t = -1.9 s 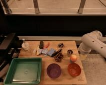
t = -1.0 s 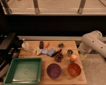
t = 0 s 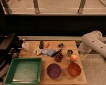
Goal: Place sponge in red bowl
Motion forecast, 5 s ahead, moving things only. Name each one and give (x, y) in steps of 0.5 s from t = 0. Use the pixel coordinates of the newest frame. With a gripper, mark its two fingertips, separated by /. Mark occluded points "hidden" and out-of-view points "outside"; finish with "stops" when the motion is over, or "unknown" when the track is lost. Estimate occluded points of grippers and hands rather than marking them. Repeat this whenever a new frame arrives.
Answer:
robot's right gripper: (81, 60)/(79, 50) (82, 59)/(79, 49) (75, 55)/(70, 46) (67, 53)/(61, 46) (67, 53)/(60, 46) (59, 49)/(52, 44) (57, 47)/(50, 43) (57, 47)/(49, 43) (56, 47)/(49, 43) (55, 47)/(48, 44) (56, 48)/(48, 44)

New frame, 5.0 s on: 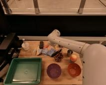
blue sponge: (52, 52) (52, 52) (52, 52) (52, 52) (51, 52) (50, 52) (50, 52) (52, 50) (53, 52) (57, 60) (67, 67)
robot's right gripper: (56, 48)/(48, 44) (56, 50)/(49, 46) (56, 51)/(49, 47) (56, 51)/(49, 47) (55, 52)/(48, 48) (53, 53)/(49, 50) (51, 51)/(51, 51) (53, 48)/(53, 47) (55, 50)/(55, 50) (60, 58)/(59, 58) (70, 66)/(69, 65)

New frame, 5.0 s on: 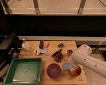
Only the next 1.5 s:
blue sponge: (67, 67) (68, 66) (71, 66) (72, 70)
robot's right gripper: (70, 66)/(69, 65) (73, 67)/(71, 63) (76, 71)/(71, 60) (77, 73)/(73, 62)

